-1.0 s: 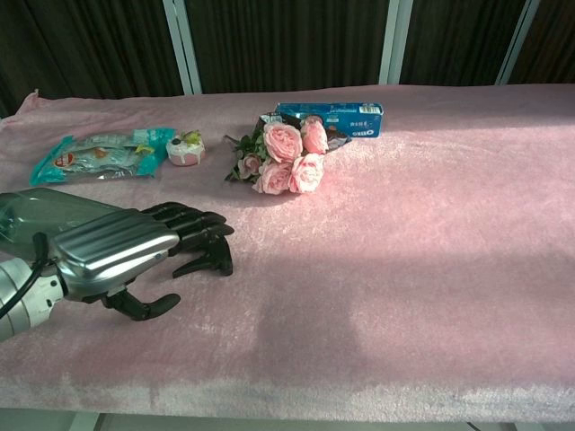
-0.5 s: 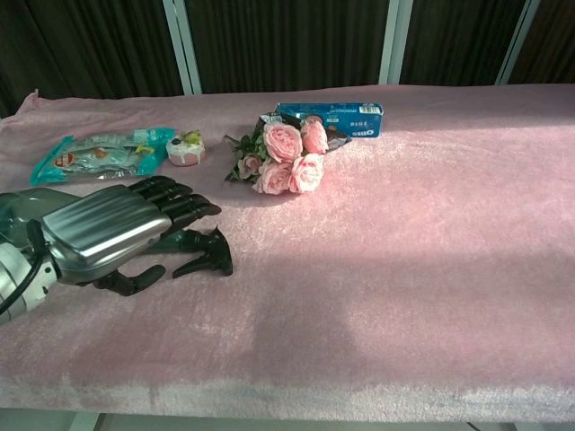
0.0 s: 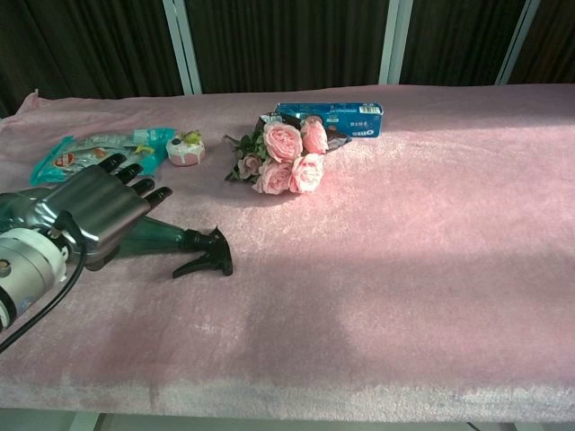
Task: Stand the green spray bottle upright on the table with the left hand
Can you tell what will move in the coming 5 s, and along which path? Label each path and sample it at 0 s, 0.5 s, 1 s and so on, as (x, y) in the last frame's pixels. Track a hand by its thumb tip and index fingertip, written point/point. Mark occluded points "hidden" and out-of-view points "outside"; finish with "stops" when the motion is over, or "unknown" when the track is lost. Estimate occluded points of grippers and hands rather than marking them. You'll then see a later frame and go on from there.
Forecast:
green spray bottle: (97, 229) (101, 224) (112, 212) (126, 118) (68, 99) (68, 136) (66, 141) (66, 145) (64, 145) (56, 151) (52, 154)
left robot hand: (122, 246)/(171, 191) (132, 246)/(173, 200) (143, 234)/(178, 194) (138, 131)/(142, 62) (29, 60)/(20, 14) (45, 122)/(38, 83) (49, 134)/(40, 93) (52, 141)/(41, 96) (49, 141)/(38, 97) (37, 140)/(23, 99) outside

